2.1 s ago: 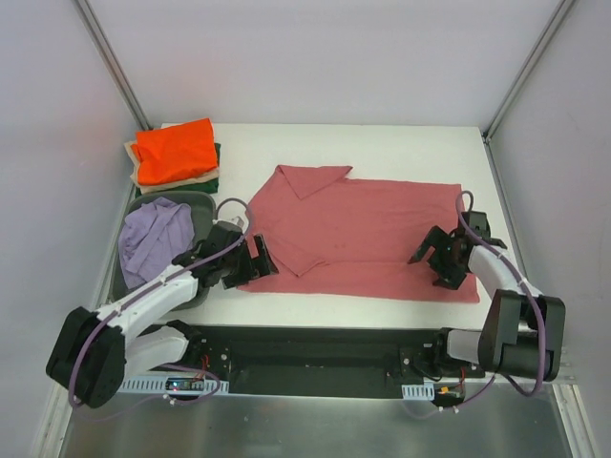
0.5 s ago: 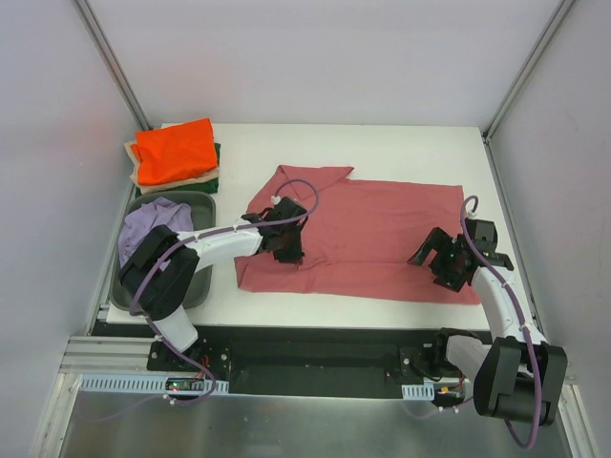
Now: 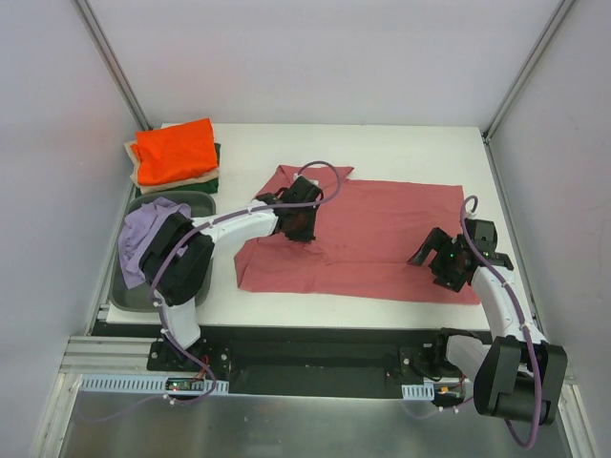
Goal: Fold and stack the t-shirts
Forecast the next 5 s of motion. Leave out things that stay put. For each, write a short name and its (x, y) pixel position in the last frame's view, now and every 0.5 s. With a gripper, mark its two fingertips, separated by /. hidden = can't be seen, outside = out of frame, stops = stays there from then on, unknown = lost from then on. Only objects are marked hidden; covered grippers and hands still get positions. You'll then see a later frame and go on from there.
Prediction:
pink-red t-shirt: (356, 237) (356, 237) (356, 237) (356, 237) (357, 236) (357, 236) (356, 237) (349, 241) (345, 249) (346, 255) (344, 257)
robot's left gripper: (310, 241)/(311, 241) (317, 236)/(321, 238) (306, 213)/(333, 225) (289, 246)/(318, 250) (284, 216)/(314, 218) (270, 207)/(301, 210) (262, 257)/(293, 256) (250, 279)/(278, 274) (245, 286)/(274, 278) (244, 290)/(272, 280) (247, 275)/(277, 269)
robot's right gripper: (410, 262)/(434, 279) (409, 263)/(434, 281) (409, 263)/(433, 281) (406, 263)/(430, 281) (406, 263)/(430, 281) (406, 265)/(431, 281) (402, 267)/(430, 281) (399, 272)/(426, 288) (396, 287)/(422, 303) (398, 291)/(424, 309) (403, 263)/(431, 277)

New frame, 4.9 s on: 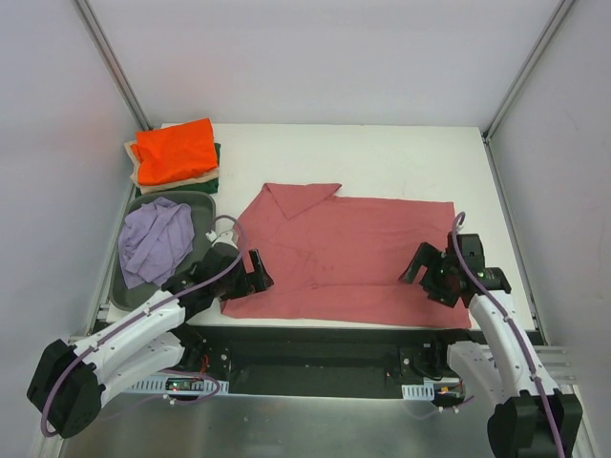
robot's left gripper: (243, 288)/(272, 281) (270, 219)/(298, 216) (285, 212)/(301, 211) (287, 216)/(297, 216) (289, 211)/(290, 211) (288, 210)/(288, 210) (291, 209)/(292, 209) (293, 209)/(293, 209) (291, 204)/(292, 203) (289, 197)/(290, 197) (282, 205)/(283, 205)
robot's right gripper: (401, 279)/(428, 295) (409, 244)/(438, 258) (415, 252)/(445, 266) (411, 253)/(441, 266) (410, 253)/(439, 267) (421, 244)/(448, 261) (441, 189)/(464, 206) (443, 198)/(458, 207) (449, 204)/(455, 207) (452, 208)/(452, 208) (450, 206)/(450, 206)

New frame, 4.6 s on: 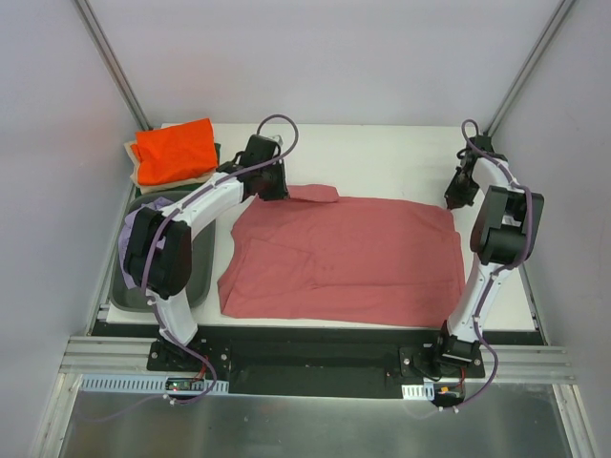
pink-red t-shirt: (344, 258) (345, 262) (346, 267) (345, 273) stops
robot's left gripper: (289, 196)/(290, 196) (280, 208)/(280, 208) (264, 224)/(265, 224) (255, 242)/(255, 242) (251, 262)/(252, 262) (251, 267)/(252, 267) (258, 246)/(259, 246) (256, 243)/(257, 242) (256, 243)/(257, 243) (258, 244)/(259, 244) (259, 268)/(260, 268)
robot's right gripper: (450, 208)/(450, 208) (452, 207)/(452, 207) (464, 213)/(464, 213) (466, 221)/(466, 221) (464, 236)/(464, 236) (426, 241)/(447, 249) (317, 276)/(330, 269) (289, 285)/(297, 277) (293, 283)/(298, 278) (298, 280)/(298, 280) (306, 286)/(306, 286)

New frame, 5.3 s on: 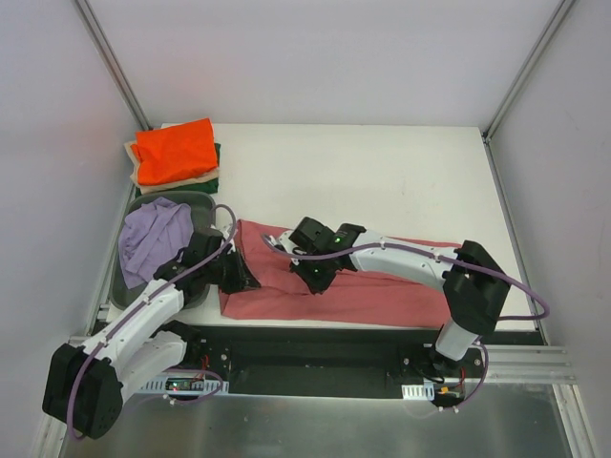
pink-red t-shirt: (344, 277) (344, 277) (344, 277) (344, 277) (348, 266) (356, 244) (340, 242) (325, 242) (324, 237) stops
robot's left gripper: (259, 284)/(260, 284) (252, 298)/(253, 297) (239, 302)/(265, 289) (263, 272)/(289, 260) (268, 261)/(295, 247) (295, 197)/(319, 185) (328, 160)/(341, 142) (323, 146)/(335, 126) (313, 135)/(328, 118) (300, 105)/(326, 97) (268, 275)/(295, 270)
robot's right gripper: (313, 292)/(313, 292) (319, 297)/(319, 295) (314, 302)/(333, 279) (365, 257)/(396, 258) (386, 249)/(413, 261) (386, 246)/(411, 260) (322, 286)/(347, 288) (315, 285)/(341, 284) (339, 250)/(367, 249) (357, 274)/(381, 276) (353, 304)/(374, 311)

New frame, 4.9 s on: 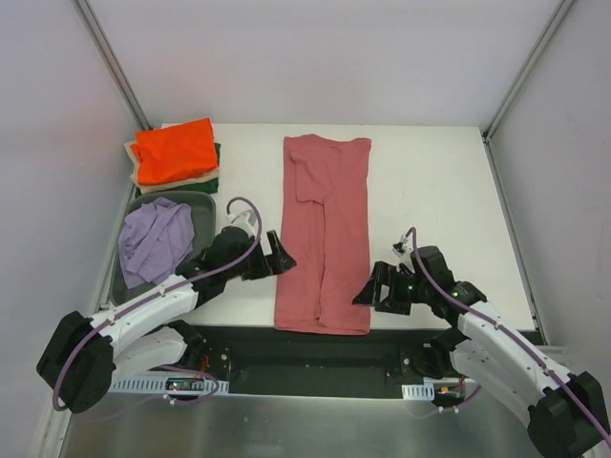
pink-red t-shirt: (324, 237) (324, 237) (324, 237) (324, 237) (324, 232) (325, 225) (326, 213) (326, 203) stops
robot's left gripper: (269, 266)/(295, 261) (268, 310)/(294, 305) (269, 325)/(285, 322) (280, 323)/(281, 323) (279, 326)/(279, 325) (283, 316)/(284, 316) (288, 256)/(288, 255) (291, 214)/(292, 214) (291, 204)/(292, 204) (292, 204)/(292, 203) (279, 204)/(304, 195)
robot's right gripper: (353, 302)/(375, 308) (349, 316)/(371, 324) (352, 323)/(370, 329) (357, 324)/(363, 327) (364, 330)/(364, 330) (364, 318)/(364, 318) (358, 260)/(358, 260) (362, 219)/(362, 219) (362, 207)/(362, 207) (362, 208)/(362, 209) (353, 200)/(377, 210)

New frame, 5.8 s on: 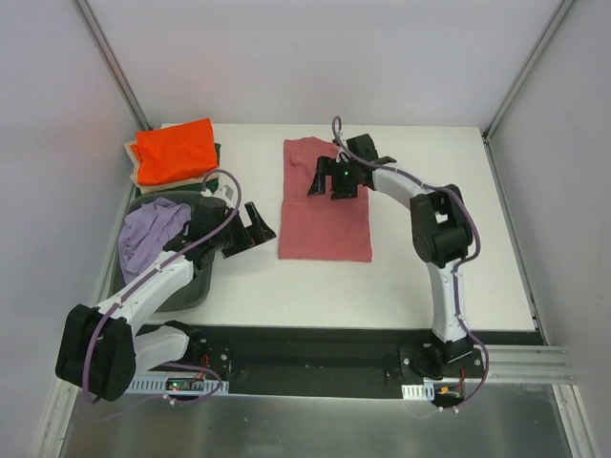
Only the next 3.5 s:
pink-red t-shirt: (326, 200) (326, 200) (326, 200) (326, 200) (326, 200) (326, 200) (320, 221) (317, 248)
robot's left gripper: (248, 244)/(274, 233) (261, 250)/(280, 240) (277, 255)/(286, 250) (284, 253)/(284, 253) (283, 252)/(283, 252) (283, 252)/(283, 252) (266, 260)/(266, 259) (248, 259)/(249, 258)
robot's right gripper: (310, 194)/(332, 197) (336, 206)/(361, 207) (363, 243)/(391, 246) (363, 250)/(390, 255) (361, 261)/(374, 265) (361, 257)/(367, 259) (357, 279)/(357, 279) (353, 297)/(353, 297)

